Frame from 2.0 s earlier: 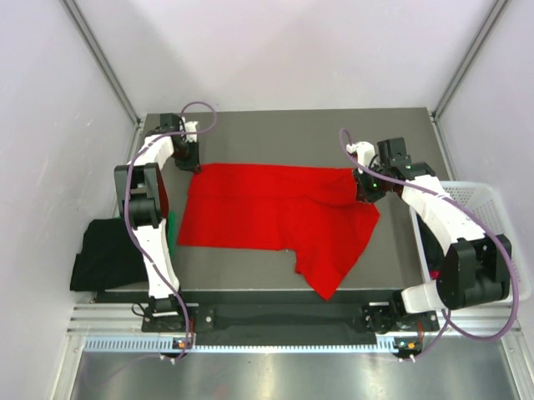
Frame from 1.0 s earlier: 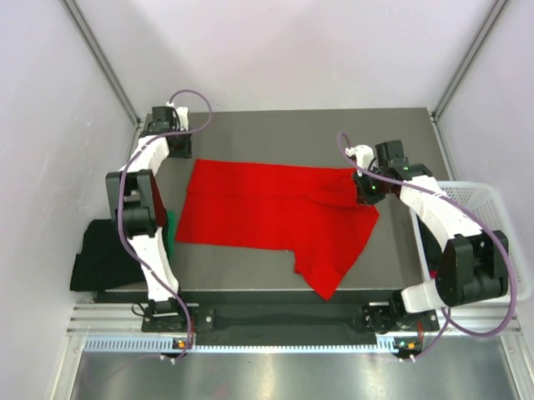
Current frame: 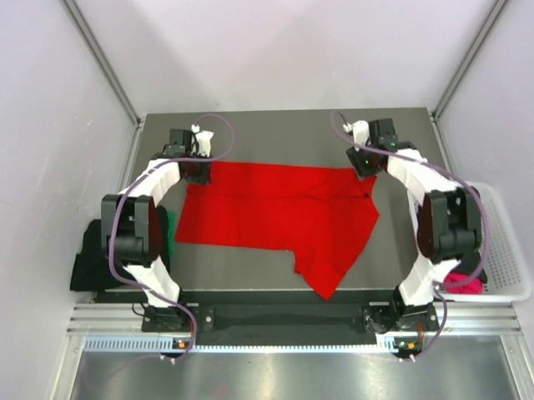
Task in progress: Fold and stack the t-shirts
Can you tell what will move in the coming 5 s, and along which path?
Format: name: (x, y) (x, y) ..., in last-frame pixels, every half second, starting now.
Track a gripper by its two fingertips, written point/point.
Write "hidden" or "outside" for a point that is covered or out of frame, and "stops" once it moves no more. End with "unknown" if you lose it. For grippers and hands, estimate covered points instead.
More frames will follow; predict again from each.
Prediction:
robot's right gripper: (358, 175)/(367, 170) (338, 198)/(341, 196) (325, 201)/(328, 197) (325, 200)/(327, 198) (324, 191)/(324, 191) (327, 201)/(329, 197) (360, 200)/(366, 195) (358, 202)/(364, 198) (361, 201)/(361, 201) (362, 201)/(362, 201) (362, 209)/(362, 209)

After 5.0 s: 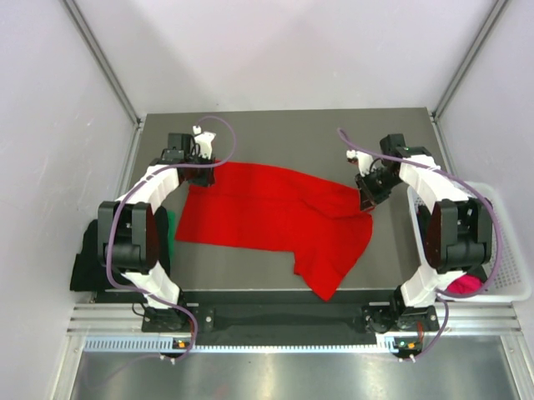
robot's left gripper: (210, 181)/(215, 182) (210, 181)/(215, 182) (210, 182)/(215, 183) (283, 200)/(288, 205) (303, 217)/(307, 224) (323, 217)/(328, 224) (322, 213)/(325, 219) (315, 214)/(317, 219) (310, 217)/(310, 217) (304, 210)/(304, 210) (297, 216)/(297, 216)
robot's right gripper: (362, 209)/(362, 209) (355, 219)/(355, 219) (340, 213)/(340, 213) (338, 207)/(338, 207) (347, 202)/(347, 202) (346, 202)/(346, 202) (348, 201)/(348, 201) (349, 201)/(349, 201) (350, 205)/(350, 205) (350, 220)/(350, 220) (336, 233)/(336, 233)

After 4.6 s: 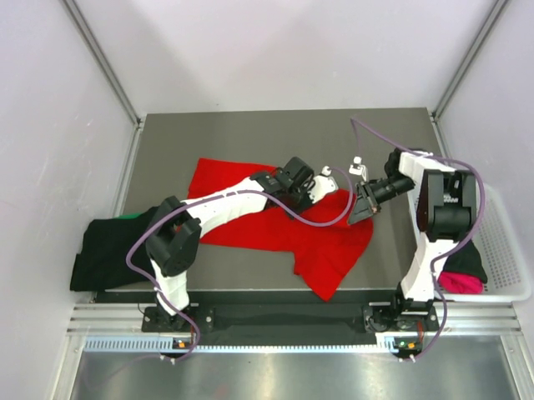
robot's left gripper: (301, 214)/(301, 214) (295, 213)/(296, 214) (250, 163)/(260, 171) (230, 154)/(240, 158) (232, 155)/(242, 159) (217, 150)/(228, 153) (210, 144)/(221, 147) (197, 153)/(209, 150) (202, 159)/(212, 156) (200, 161)/(209, 159) (205, 161)/(205, 161)
robot's right gripper: (348, 224)/(348, 224) (333, 236)/(333, 235) (362, 191)/(364, 191) (369, 195)/(373, 196) (369, 192)/(374, 192) (364, 205)/(369, 205) (375, 187)/(375, 187) (374, 179)/(375, 179) (373, 180)/(379, 179) (374, 182)/(380, 180) (378, 181)/(378, 181)

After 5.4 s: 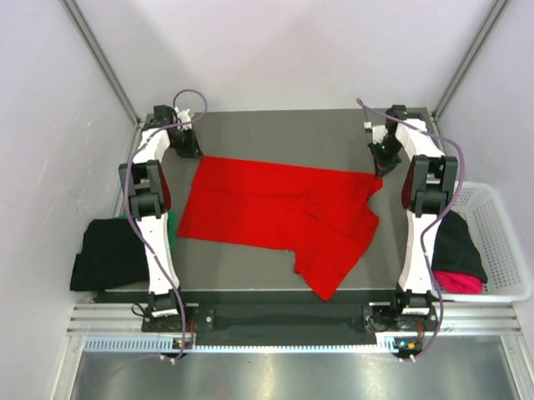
red t-shirt: (285, 216) (286, 198) (282, 190) (282, 190) (283, 190) (283, 189) (285, 189) stops
robot's left gripper: (203, 157)/(203, 157) (198, 150)/(198, 150) (192, 136)/(195, 136) (189, 133)/(194, 132) (192, 138)/(197, 137) (198, 144)/(200, 143) (196, 142)/(200, 141) (197, 141)/(203, 139) (236, 163)/(240, 164) (230, 191)/(234, 191) (229, 191)/(233, 191)
robot's right gripper: (378, 179)/(378, 179) (369, 153)/(369, 153) (364, 142)/(373, 138) (375, 142)/(384, 140) (365, 154)/(371, 153) (370, 153)/(370, 153) (379, 149)/(380, 149) (385, 155)/(394, 152) (353, 181)/(358, 176) (350, 195)/(353, 188) (349, 203)/(353, 196)

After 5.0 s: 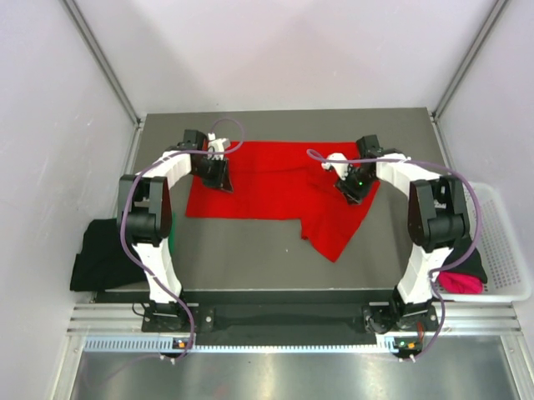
robot's left gripper: (229, 191)/(232, 191) (227, 192)/(230, 192) (226, 192)/(229, 192) (225, 192)/(229, 192) (216, 189)/(221, 191) (209, 193)/(217, 195) (209, 194)/(217, 195) (208, 194)/(215, 195) (192, 206)/(200, 209) (184, 213)/(192, 216) (190, 215)/(190, 215)
robot's right gripper: (349, 203)/(353, 196) (353, 197)/(353, 197) (355, 196)/(355, 196) (348, 204)/(350, 201) (335, 232)/(336, 223) (330, 268)/(329, 260) (334, 264)/(333, 256) (333, 258)/(333, 258) (335, 242)/(335, 242) (336, 242)/(336, 242) (340, 239)/(340, 239)

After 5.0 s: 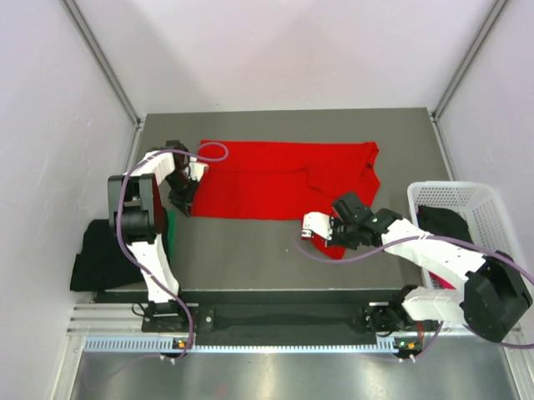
red t-shirt: (288, 188) (288, 188) (288, 188) (289, 187) (289, 183) (287, 176) (287, 170) stops
robot's left gripper: (190, 215)/(190, 215) (190, 213)/(190, 213) (191, 213)/(191, 213) (191, 213)/(191, 213) (190, 209)/(190, 209) (188, 189)/(188, 189) (195, 175)/(195, 175) (198, 169)/(198, 169) (198, 166)/(198, 166) (196, 166)/(197, 166) (209, 149)/(212, 149)
robot's right gripper: (341, 238)/(341, 238) (341, 252)/(342, 242) (340, 263)/(340, 250) (338, 257)/(338, 257) (350, 219)/(350, 219) (362, 183)/(362, 183) (355, 147)/(355, 147) stops

